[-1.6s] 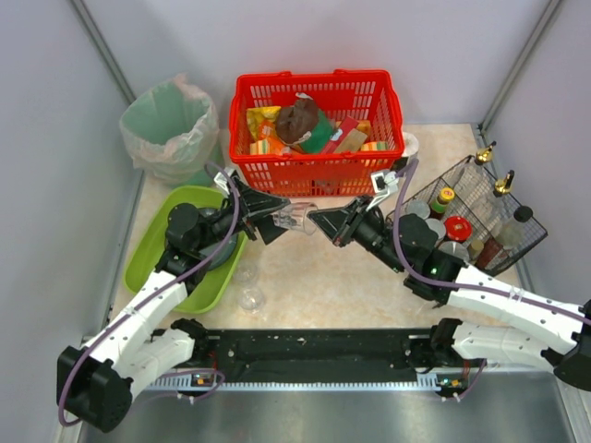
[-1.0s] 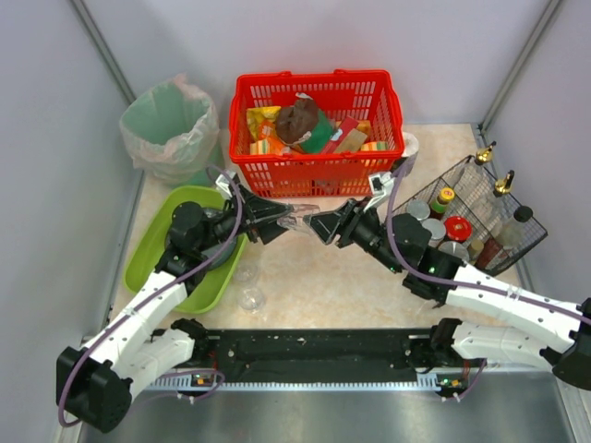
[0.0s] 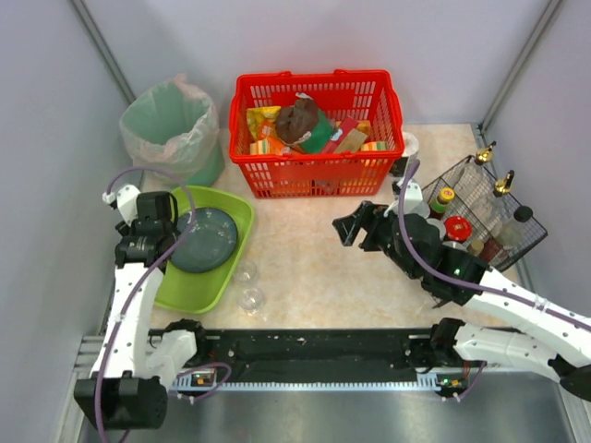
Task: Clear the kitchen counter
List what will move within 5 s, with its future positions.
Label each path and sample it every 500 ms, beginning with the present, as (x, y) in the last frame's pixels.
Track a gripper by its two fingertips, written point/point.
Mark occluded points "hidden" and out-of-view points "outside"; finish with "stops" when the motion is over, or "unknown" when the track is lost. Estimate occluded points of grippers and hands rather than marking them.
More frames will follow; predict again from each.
clear drinking glass: (251, 299) (251, 299) (251, 299) (251, 299) (251, 299) (251, 299) (253, 300) (258, 284) (276, 235) (281, 209) (278, 203)
robot's left gripper: (145, 244)/(161, 231) (139, 267)/(152, 253) (144, 282)/(154, 267) (143, 277)/(158, 253) (151, 238)/(171, 214) (172, 225)/(193, 205) (174, 224)/(195, 206) (182, 215)/(202, 199) (230, 196)/(236, 183) (270, 203)/(264, 183) (273, 202)/(266, 184)
robot's right gripper: (336, 220)/(361, 221) (332, 230)/(357, 230) (328, 234)/(353, 235) (312, 245)/(336, 242) (275, 283)/(295, 272) (257, 292)/(271, 286) (261, 291)/(262, 291) (266, 282)/(267, 282) (302, 216)/(302, 216) (298, 202)/(298, 202) (293, 200)/(293, 201)

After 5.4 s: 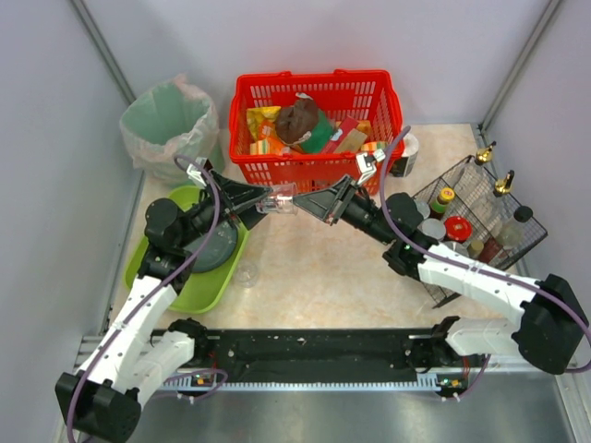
clear drinking glass: (277, 199) (276, 197) (218, 219) hidden (181, 265) (183, 268) (191, 274) (201, 281) (205, 285) stops
robot's left gripper: (276, 201)/(271, 188) (271, 197)/(272, 187) (197, 210)/(215, 202) (175, 254)/(193, 246) (166, 273)/(182, 261) (168, 276)/(182, 262) (185, 282)/(200, 270) (197, 292)/(212, 280) (190, 283)/(215, 262) (173, 263)/(202, 242) (176, 258)/(207, 240)
robot's right gripper: (292, 197)/(292, 197) (291, 200)/(301, 207) (318, 211)/(339, 217) (320, 225)/(341, 229) (323, 236)/(344, 239) (322, 239)/(343, 243) (320, 230)/(341, 234) (303, 238)/(324, 238) (260, 265)/(277, 255) (254, 267)/(264, 262) (254, 267)/(262, 262)

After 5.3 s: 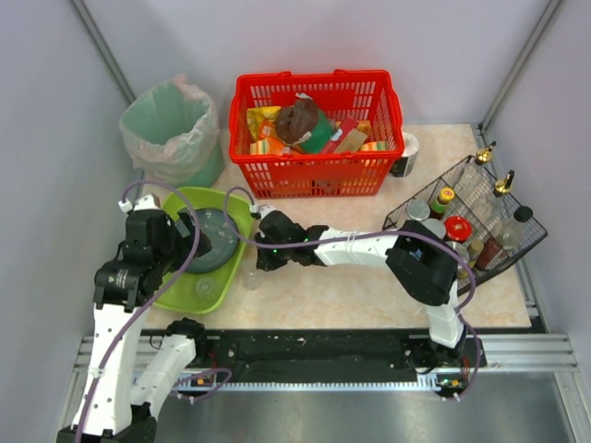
clear drinking glass: (252, 276) (272, 271) (279, 243) (280, 224) (272, 223) (269, 219) (249, 225) (198, 256) (178, 277) (176, 284) (175, 288)
robot's left gripper: (176, 258)/(208, 240) (212, 242)/(238, 229) (251, 233)/(257, 211) (264, 233)/(263, 208) (267, 234)/(262, 209) (267, 230)/(264, 214) (248, 221)/(255, 209) (169, 250)/(187, 238) (170, 284)/(185, 272) (169, 288)/(183, 275) (167, 298)/(184, 278)
robot's right gripper: (258, 266)/(259, 266) (283, 253)/(283, 253) (297, 218)/(298, 218) (286, 213)/(287, 213) (275, 214)/(275, 214) (274, 214)/(275, 213) (294, 215)/(308, 214) (320, 233)/(337, 233) (330, 238)/(346, 239) (340, 234)/(356, 237) (341, 233)/(357, 236)

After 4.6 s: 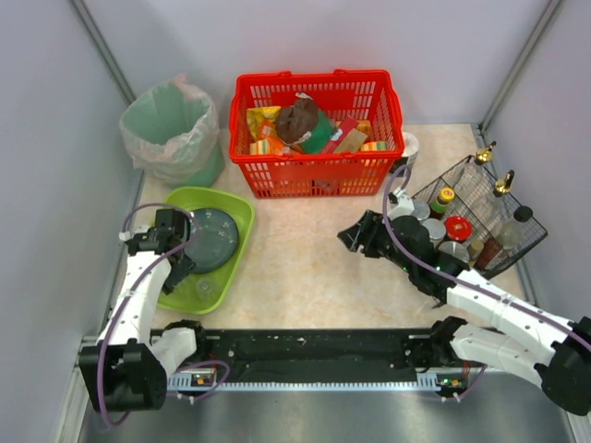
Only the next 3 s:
robot's left gripper: (170, 290)/(183, 276) (165, 300)/(185, 277) (151, 277)/(175, 250) (195, 243)/(222, 230) (226, 245)/(248, 245) (227, 234)/(250, 237) (196, 225)/(227, 230)
robot's right gripper: (340, 233)/(356, 236) (341, 232)/(358, 236) (346, 235)/(366, 239) (358, 226)/(383, 223) (381, 229)/(407, 226) (433, 237)/(460, 230) (514, 242)/(541, 242)

